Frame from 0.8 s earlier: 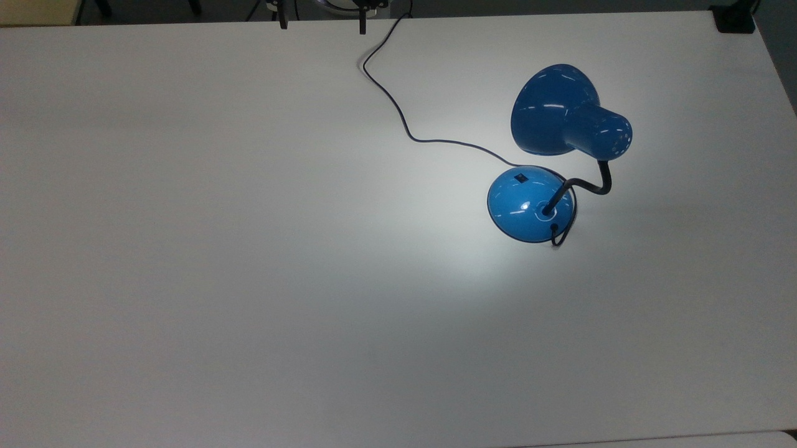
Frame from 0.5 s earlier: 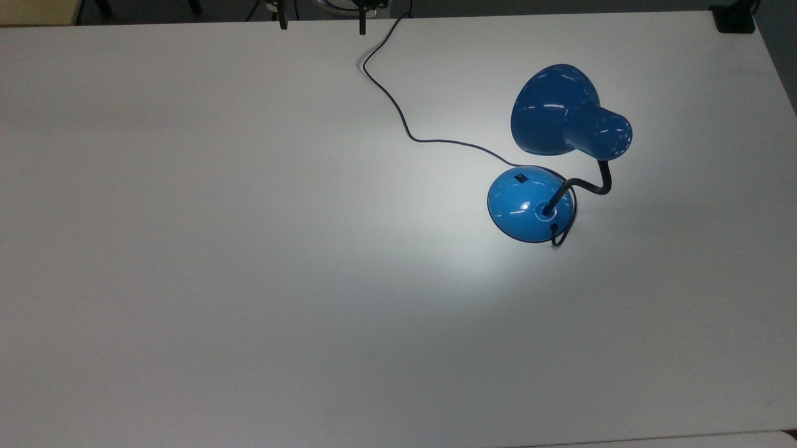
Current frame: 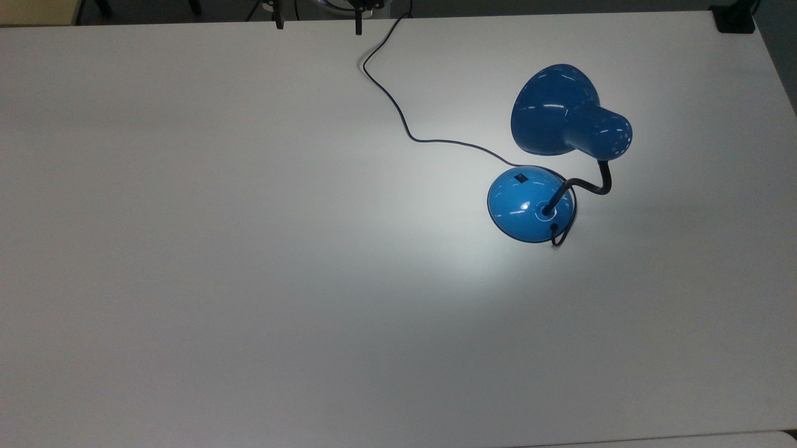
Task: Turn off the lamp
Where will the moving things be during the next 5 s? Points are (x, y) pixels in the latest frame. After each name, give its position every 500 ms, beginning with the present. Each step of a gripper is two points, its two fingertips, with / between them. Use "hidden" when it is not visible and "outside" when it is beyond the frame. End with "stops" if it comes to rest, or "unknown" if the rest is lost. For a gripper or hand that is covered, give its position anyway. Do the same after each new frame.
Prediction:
gripper: (285, 22)/(354, 29) (303, 30)/(338, 34) (320, 33)/(321, 33) (326, 37)/(327, 37) (343, 66)/(344, 66) (386, 92)/(386, 92) (433, 108)/(434, 108) (478, 135)/(478, 135) (523, 167)/(523, 166) (531, 176)/(532, 176) (534, 176)/(534, 176)

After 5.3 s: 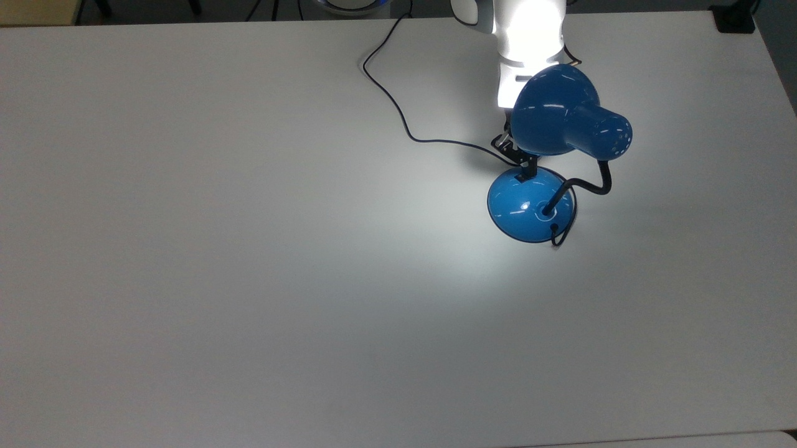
gripper: (531, 177)/(531, 176) (521, 171)/(522, 170) (517, 173)/(518, 173) (512, 177)/(512, 177) (511, 177)/(511, 177) (513, 176)/(513, 176) (513, 180)/(514, 180) (511, 180)/(511, 180) (431, 145)/(432, 144) (345, 89)/(362, 90) (303, 37)/(362, 44)

